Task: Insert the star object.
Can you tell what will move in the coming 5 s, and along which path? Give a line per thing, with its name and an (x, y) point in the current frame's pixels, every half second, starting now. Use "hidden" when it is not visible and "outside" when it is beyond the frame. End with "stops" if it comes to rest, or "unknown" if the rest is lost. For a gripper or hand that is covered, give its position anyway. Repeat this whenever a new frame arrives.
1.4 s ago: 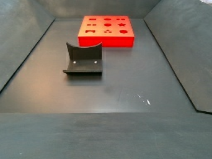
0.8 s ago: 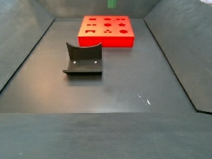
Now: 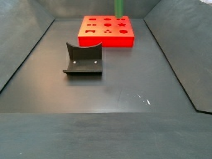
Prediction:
green star peg: (119, 9) (119, 6) (119, 6) (121, 7) (122, 9) (122, 9) (122, 10) (122, 12) stops

